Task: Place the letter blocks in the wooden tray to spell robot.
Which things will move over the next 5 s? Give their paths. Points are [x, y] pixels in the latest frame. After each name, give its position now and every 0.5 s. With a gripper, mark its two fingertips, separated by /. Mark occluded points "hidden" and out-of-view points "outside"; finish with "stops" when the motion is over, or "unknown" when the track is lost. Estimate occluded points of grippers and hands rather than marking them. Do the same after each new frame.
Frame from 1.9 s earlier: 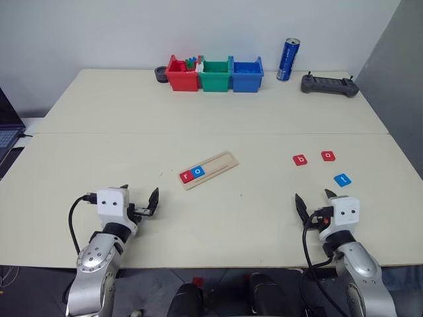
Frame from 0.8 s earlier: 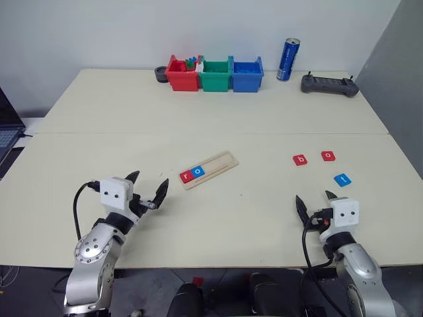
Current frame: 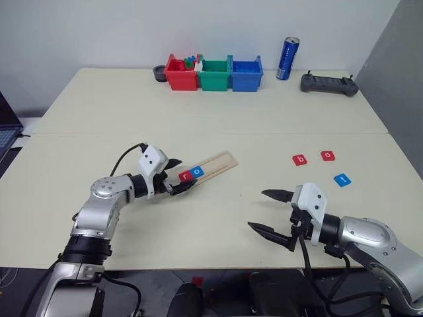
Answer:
wooden tray: [208, 170] [208, 170] [209, 170] [220, 194] [229, 210] [233, 215] stops
red letter r block: [186, 176] [186, 176] [187, 176] [195, 194] [202, 208] [206, 213] [204, 214] stops
blue letter o block: [198, 172] [198, 172] [198, 172] [208, 192] [216, 208] [220, 212] [218, 213] stops
red letter b block: [300, 160] [300, 160] [301, 160] [302, 161] [303, 161] [303, 161] [301, 160] [301, 160] [299, 159] [300, 167] [299, 201]
left gripper: [182, 161]/[198, 180] [183, 166]/[196, 185] [186, 168]/[196, 187] [197, 185]/[200, 208] [206, 197]/[205, 224] [211, 202]/[209, 232] [190, 193]/[192, 224] [186, 176]/[194, 206] [194, 182]/[197, 214] [200, 184]/[203, 217] [206, 186]/[208, 220]
right gripper: [247, 223]/[261, 192] [243, 226]/[256, 193] [240, 224]/[253, 190] [262, 233]/[273, 199] [275, 242]/[285, 208] [275, 246]/[285, 211] [286, 203]/[304, 176] [293, 162]/[320, 153] [286, 162]/[308, 152] [293, 169]/[307, 164] [292, 204]/[308, 200]

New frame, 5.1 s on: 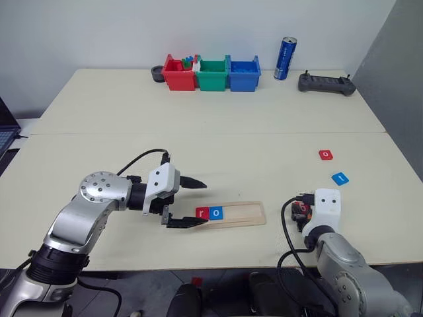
red letter b block: [299, 208] [303, 209] [302, 209] [301, 206] [259, 206] [238, 211] [232, 213] stops
left gripper: [208, 187]/[209, 221] [205, 190]/[206, 223] [204, 190]/[206, 224] [203, 190]/[205, 224] [189, 192]/[190, 226] [185, 197]/[186, 230] [180, 202]/[181, 235] [179, 203]/[179, 236] [182, 201]/[182, 233] [182, 200]/[184, 232] [188, 197]/[190, 229]
right gripper: [292, 211]/[308, 207] [292, 179]/[325, 174] [295, 205]/[311, 188] [296, 212]/[302, 197] [256, 212]/[258, 198] [236, 219]/[237, 203] [229, 220]/[231, 203] [230, 220]/[230, 193] [230, 200]/[230, 192] [227, 203]/[227, 200] [241, 170]/[246, 158]

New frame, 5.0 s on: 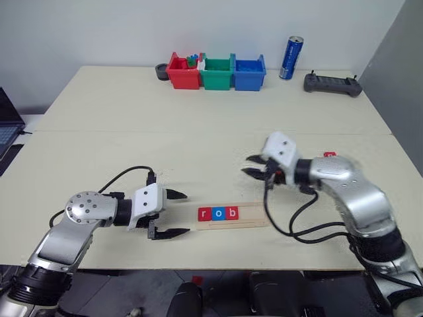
red letter o block: [330, 157] [323, 153] [324, 154] [315, 174] [295, 197] [293, 198] [293, 198] [286, 200] [269, 205] [251, 210] [244, 210]
left gripper: [188, 197]/[190, 229] [192, 189]/[194, 222] [191, 192]/[194, 225] [191, 193]/[193, 227] [192, 193]/[193, 226] [192, 193]/[193, 227] [193, 194]/[194, 228] [195, 193]/[196, 226] [192, 192]/[194, 226] [190, 192]/[192, 226] [188, 196]/[190, 229]
right gripper: [241, 170]/[246, 158] [309, 157]/[335, 151] [315, 153]/[332, 151] [306, 172]/[323, 171] [287, 188]/[310, 185] [285, 189]/[310, 177] [286, 210]/[297, 186] [281, 213]/[287, 189] [265, 215]/[268, 195] [248, 217]/[249, 201] [241, 217]/[241, 202]

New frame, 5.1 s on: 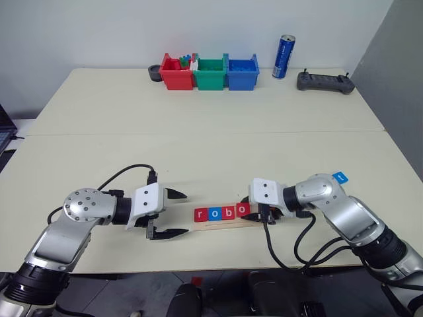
blue letter t block: [340, 178] hidden [340, 178] [340, 178] [340, 178] hidden hidden [308, 193] [300, 200] stops
left gripper: [187, 197]/[189, 230] [186, 197]/[188, 230] [183, 200]/[185, 232] [182, 201]/[183, 234] [184, 200]/[186, 233] [188, 197]/[190, 230] [188, 197]/[190, 230] [187, 197]/[190, 230] [192, 190]/[194, 223] stops
right gripper: [240, 217]/[241, 201] [245, 223]/[245, 192] [249, 218]/[249, 201] [248, 211]/[248, 208] [256, 205]/[260, 199] [315, 180]/[341, 168] [311, 188]/[331, 177] [306, 196]/[321, 185] [293, 201]/[310, 192] [286, 193]/[312, 184] [291, 211]/[304, 188]

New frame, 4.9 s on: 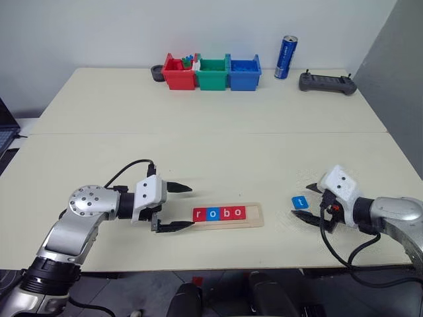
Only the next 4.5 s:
blue letter t block: [300, 203] [300, 203] [288, 207] [264, 208] [255, 211] stops
left gripper: [192, 190]/[195, 223] [197, 188]/[200, 221] [199, 188]/[202, 221] [200, 188]/[202, 221] [199, 189]/[202, 222] [198, 190]/[201, 223] [196, 189]/[200, 222] [198, 186]/[201, 219] [194, 189]/[199, 222] [180, 188]/[187, 219]
right gripper: [291, 211]/[306, 187] [293, 213]/[297, 190] [281, 215]/[281, 200] [256, 214]/[256, 200] [247, 218]/[248, 203] [242, 223]/[243, 193] [254, 224]/[255, 219] [249, 220]/[250, 217] [254, 217]/[256, 205] [278, 222]/[278, 189]

